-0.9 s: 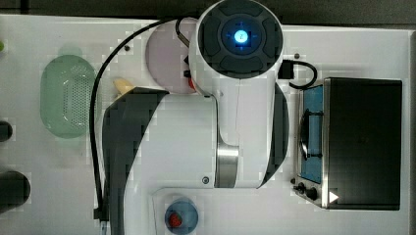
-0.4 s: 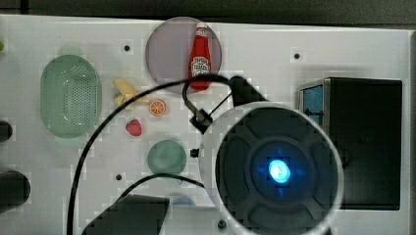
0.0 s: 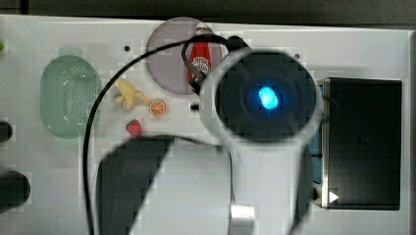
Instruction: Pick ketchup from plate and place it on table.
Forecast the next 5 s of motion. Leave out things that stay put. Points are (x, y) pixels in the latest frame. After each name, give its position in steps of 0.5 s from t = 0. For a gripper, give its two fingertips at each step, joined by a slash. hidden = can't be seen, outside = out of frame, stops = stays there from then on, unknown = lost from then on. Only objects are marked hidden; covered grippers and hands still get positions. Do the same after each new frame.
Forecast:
red ketchup bottle: (200, 59) hidden hidden hidden hidden hidden (198, 53) hidden hidden (223, 45) (227, 84)
gripper: (240, 125)/(207, 93) (219, 113)/(191, 95) (216, 96)/(188, 88) (220, 76)/(192, 70) (219, 67)/(192, 65) (214, 69)/(189, 68) (213, 65)/(195, 64) (212, 62)/(193, 61) (211, 55)/(187, 51) (236, 70)/(208, 64) (248, 123)/(225, 116)

